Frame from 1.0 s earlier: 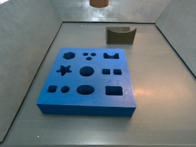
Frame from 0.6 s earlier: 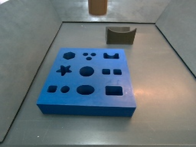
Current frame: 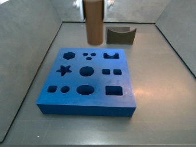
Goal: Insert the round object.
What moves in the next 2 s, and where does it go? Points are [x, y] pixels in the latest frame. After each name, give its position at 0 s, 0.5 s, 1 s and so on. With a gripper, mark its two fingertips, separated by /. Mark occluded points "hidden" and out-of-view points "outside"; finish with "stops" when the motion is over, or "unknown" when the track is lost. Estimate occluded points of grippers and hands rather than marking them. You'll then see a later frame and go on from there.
brown cylinder peg: [94, 20] [80, 45] [80, 52] [85, 56] [85, 63]
robot gripper: [83, 21]/[104, 21] [70, 46]/[89, 45] [69, 52]/[89, 52] [75, 57]/[94, 58] [76, 64]/[93, 65]

